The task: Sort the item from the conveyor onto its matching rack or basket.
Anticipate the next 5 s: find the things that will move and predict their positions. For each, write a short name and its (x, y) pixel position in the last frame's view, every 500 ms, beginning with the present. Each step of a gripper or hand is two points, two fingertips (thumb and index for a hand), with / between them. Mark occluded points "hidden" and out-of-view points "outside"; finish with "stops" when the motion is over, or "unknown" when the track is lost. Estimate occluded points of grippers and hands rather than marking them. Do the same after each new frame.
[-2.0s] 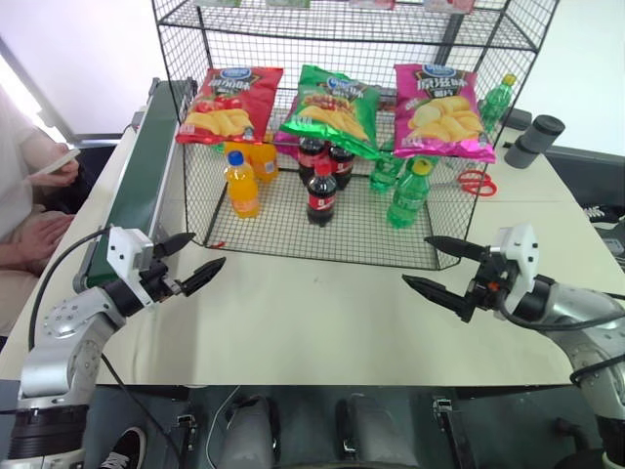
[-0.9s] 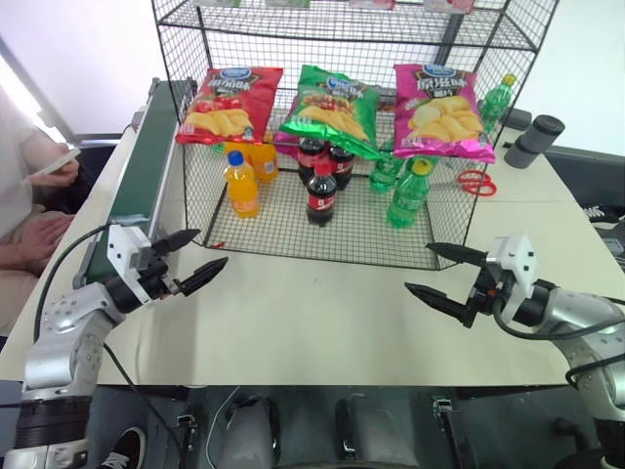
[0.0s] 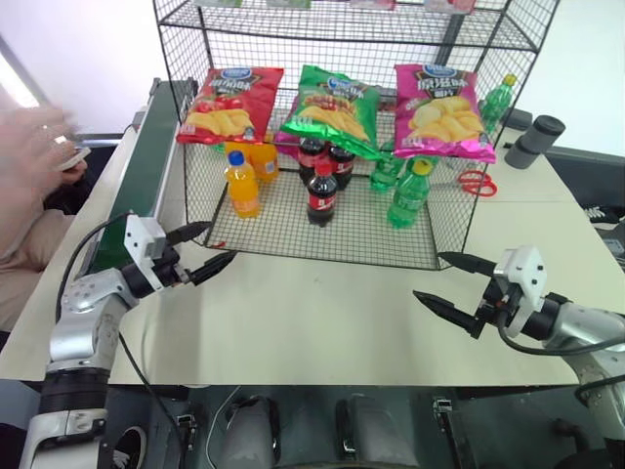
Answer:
green chip bag: (333, 110) (333, 110) (273, 122) (41, 132) (92, 88) (138, 80) (164, 107) (163, 106) (157, 116) (151, 128) (145, 143)
left gripper: (212, 224)/(237, 251) (214, 224)/(239, 252) (217, 222)/(242, 251) (227, 222)/(252, 250) (227, 221)/(251, 250) (225, 222)/(249, 250) (223, 224)/(246, 252) (219, 228)/(241, 257) (211, 226)/(236, 252) (208, 230)/(235, 256) (203, 235)/(231, 262)
right gripper: (437, 254)/(412, 291) (437, 250)/(413, 288) (436, 250)/(411, 289) (437, 251)/(414, 290) (436, 244)/(410, 283) (431, 241)/(408, 282) (426, 239)/(404, 280) (419, 237)/(397, 278) (417, 238)/(395, 279) (412, 238)/(392, 279) (407, 234)/(389, 277)
hand on the left: (70, 149)/(76, 123) (298, 80)/(323, 63) (244, 98)/(257, 82) (14, 82)/(39, 68) (47, 34)/(80, 35) (121, 65)/(137, 52) (182, 112)/(190, 96) (179, 127)/(188, 112) (34, 186)/(43, 201) (56, 208)/(69, 215) (61, 213)/(74, 218)
hand on the right: (74, 149)/(47, 177) outside outside (83, 156)/(61, 181) (76, 149)/(51, 180) outside outside (78, 156)/(55, 182) (76, 149)/(45, 178) (65, 150)/(29, 181) (62, 150)/(25, 182)

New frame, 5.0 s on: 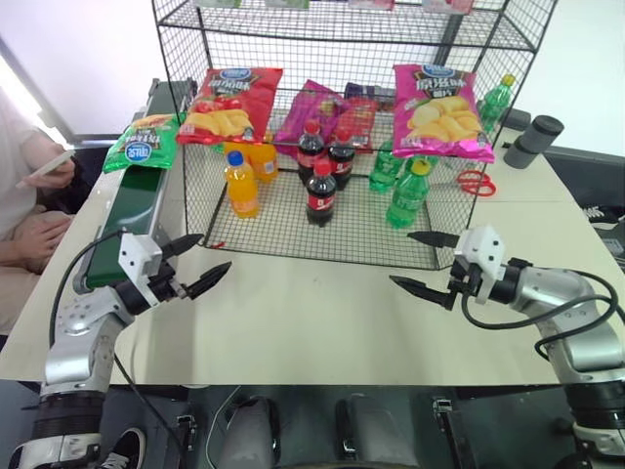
green chip bag: (145, 143) (140, 157) (135, 173) (129, 192) (122, 209) (113, 223) (105, 237) (99, 225) (127, 215) (213, 249) (238, 231)
left gripper: (203, 235)/(231, 262) (186, 226)/(218, 256) (119, 234)/(155, 269) (76, 254)/(109, 291) (69, 258)/(97, 290) (83, 254)/(100, 276) (98, 251)/(104, 262) (89, 240)/(94, 246) (95, 201)/(98, 205) (176, 224)/(179, 227) (205, 203)/(208, 207)
right gripper: (407, 234)/(389, 277) (384, 228)/(368, 269) (347, 240)/(339, 284) (316, 253)/(313, 302) (307, 248)/(303, 295) (314, 241)/(308, 287) (321, 233)/(313, 280) (326, 232)/(315, 277) (338, 231)/(326, 274) (353, 239)/(353, 270) (346, 259)/(352, 285)

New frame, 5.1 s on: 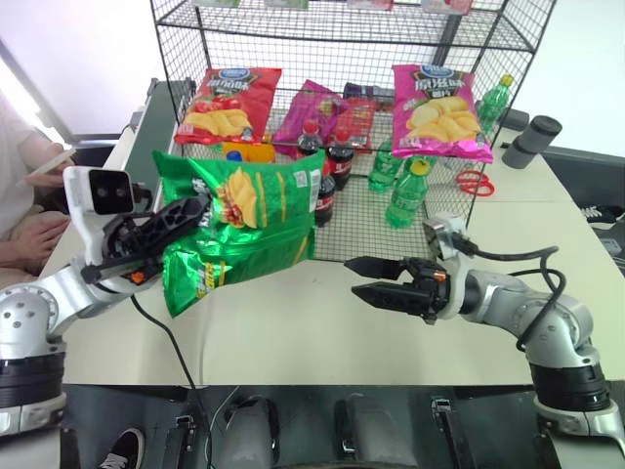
green chip bag: (239, 224) (261, 230) (270, 241) (279, 246) (288, 248) (301, 218) (320, 146) (344, 100) (356, 83) (350, 92) (348, 97)
left gripper: (207, 196)/(210, 200) (220, 200)/(223, 203) (222, 206)/(225, 210) (223, 211)/(226, 215) (224, 214)/(227, 218) (220, 208)/(228, 217) (217, 199)/(232, 218) (237, 183)/(266, 211) (217, 185)/(257, 211) (215, 184)/(257, 210) (222, 185)/(263, 210)
right gripper: (344, 263)/(351, 289) (333, 258)/(337, 280) (334, 266)/(334, 280) (334, 268)/(330, 276) (333, 263)/(330, 268) (347, 234)/(344, 238) (379, 169)/(377, 174) (385, 103)/(478, 85) (385, 95)/(456, 87) (373, 109)/(446, 103) (374, 116)/(433, 112)

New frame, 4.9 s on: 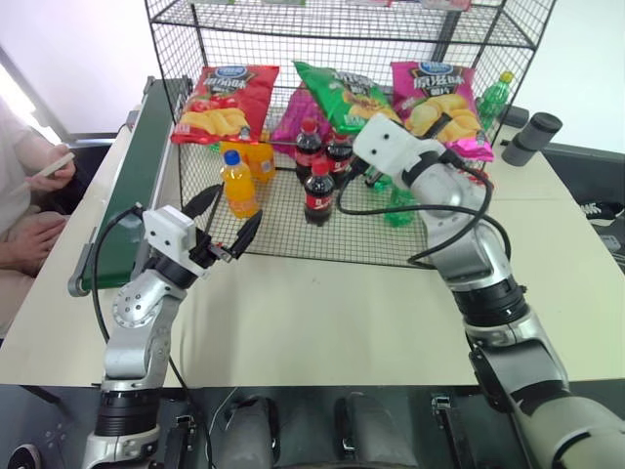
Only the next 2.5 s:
green chip bag: (349, 98) (345, 95) (340, 98) (333, 99) stops
left gripper: (221, 185)/(262, 210) (229, 186)/(270, 211) (233, 187)/(274, 213) (236, 189)/(277, 215) (239, 191)/(279, 217) (241, 191)/(281, 218)
right gripper: (376, 119)/(447, 113) (365, 104)/(377, 107) (350, 121)/(410, 111) (336, 127)/(399, 109) (330, 115)/(373, 106) (331, 105)/(342, 105)

